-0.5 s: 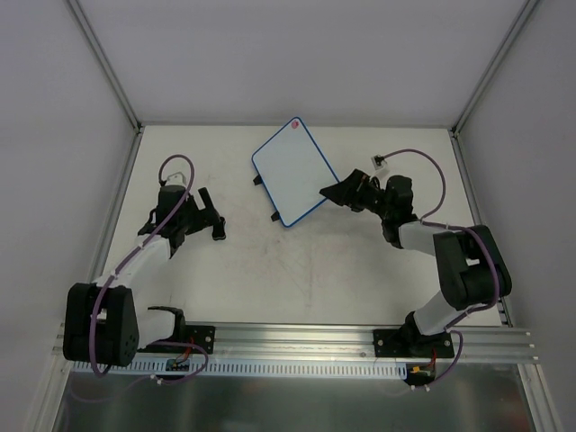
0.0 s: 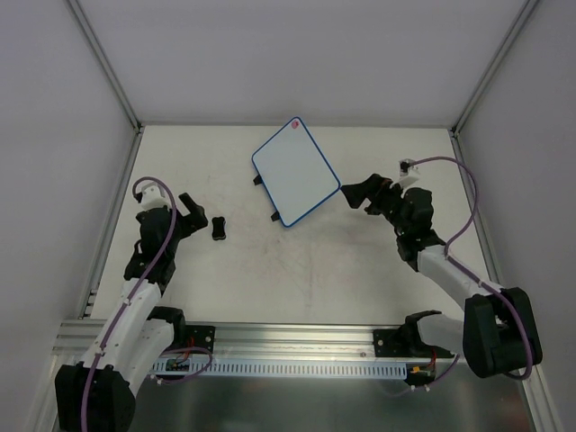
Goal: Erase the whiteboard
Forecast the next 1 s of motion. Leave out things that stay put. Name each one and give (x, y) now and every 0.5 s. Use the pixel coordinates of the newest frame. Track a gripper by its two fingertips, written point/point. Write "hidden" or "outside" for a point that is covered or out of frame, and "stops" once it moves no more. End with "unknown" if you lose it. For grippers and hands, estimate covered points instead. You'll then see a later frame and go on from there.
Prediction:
right gripper: (342, 189)/(365, 211) (367, 214)/(380, 223) (368, 216)/(381, 223)

